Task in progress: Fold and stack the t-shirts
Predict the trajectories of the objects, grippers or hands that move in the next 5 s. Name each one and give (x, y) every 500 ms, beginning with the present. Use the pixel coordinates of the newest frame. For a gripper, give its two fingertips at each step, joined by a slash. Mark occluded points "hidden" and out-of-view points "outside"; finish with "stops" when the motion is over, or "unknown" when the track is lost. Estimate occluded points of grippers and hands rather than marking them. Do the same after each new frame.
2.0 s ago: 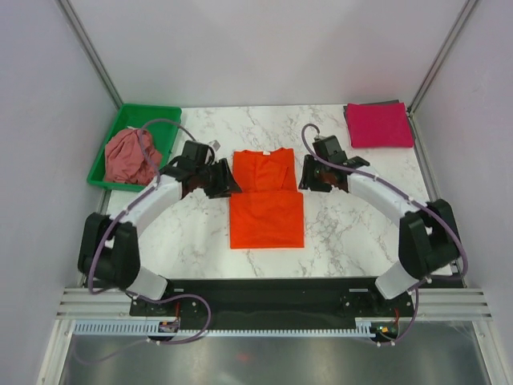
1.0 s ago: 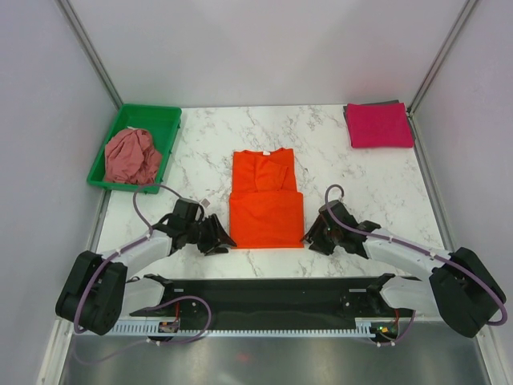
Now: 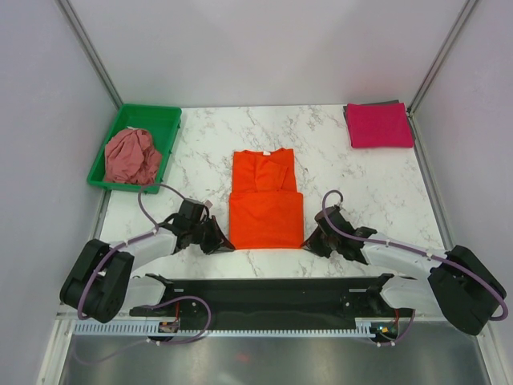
orange t-shirt: (266, 200) (267, 202) (265, 205) (265, 195) (265, 179) (263, 169) (259, 160) (259, 161) (259, 165) (261, 180) (261, 180)
robot's left gripper: (233, 248)/(233, 248) (235, 247)/(235, 247) (234, 247)/(234, 247) (237, 213)/(237, 213) (236, 156)/(236, 156) (242, 143)/(242, 143) (225, 138)/(232, 134) (221, 166)/(230, 162) (229, 173)/(229, 173) (220, 183)/(229, 179) (223, 164)/(232, 161)
robot's right gripper: (302, 246)/(303, 247) (305, 247)/(305, 247) (308, 245)/(308, 245) (303, 210)/(303, 210) (301, 157)/(301, 157) (297, 146)/(297, 146) (288, 141)/(299, 143) (282, 168)/(292, 170) (280, 176)/(285, 177) (284, 180)/(293, 183) (288, 176)/(298, 178)

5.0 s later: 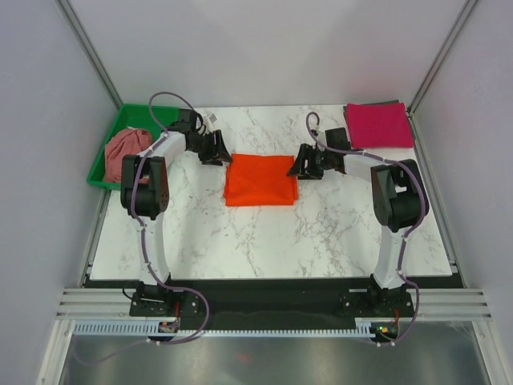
orange t-shirt: (261, 180) (261, 180) (256, 175) (253, 174) (251, 177) (250, 177) (250, 177) (249, 177) (249, 175) (253, 174) (273, 171)
robot's left gripper: (223, 164)/(232, 161) (238, 152)/(238, 152) (223, 146)/(223, 146) (224, 155)/(224, 155) (222, 154)/(222, 154) (219, 152)/(224, 149) (217, 172)/(223, 168) (219, 196)/(225, 192) (217, 188)/(223, 184) (216, 188)/(222, 184) (212, 182)/(220, 178)
robot's right gripper: (288, 175)/(298, 178) (285, 180)/(293, 183) (284, 180)/(292, 183) (281, 182)/(288, 184) (282, 193)/(282, 193) (279, 188)/(288, 192) (277, 167)/(287, 170) (274, 166)/(284, 169) (267, 165)/(279, 167) (272, 168)/(273, 168) (282, 167)/(282, 167)

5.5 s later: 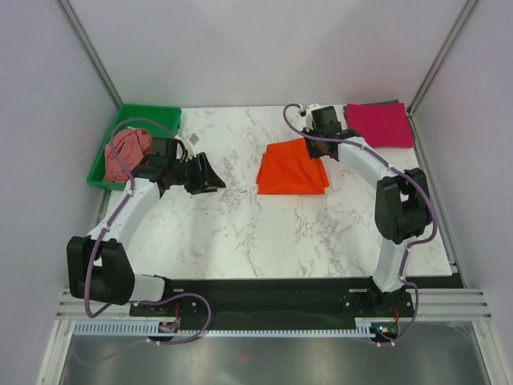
orange t-shirt: (292, 168) (335, 145) (356, 132) (369, 121) (373, 120) stops
robot's left gripper: (217, 188)/(225, 185) (220, 190)/(228, 188) (219, 191)/(228, 189) (219, 191)/(227, 189) (219, 192)/(227, 190) (220, 193)/(228, 191) (220, 192)/(228, 190) (221, 192)/(229, 191) (221, 188)/(229, 186) (210, 154)/(230, 156) (207, 177)/(225, 183)
robot's right gripper: (311, 152)/(311, 152) (350, 123)/(350, 123) (367, 110)/(367, 110) (388, 98)/(388, 98) (392, 106)/(392, 106) (401, 101)/(415, 97) (397, 106)/(398, 106) (403, 131)/(404, 131) (408, 134)/(413, 135) (340, 141)/(365, 148) (346, 174)/(369, 181)

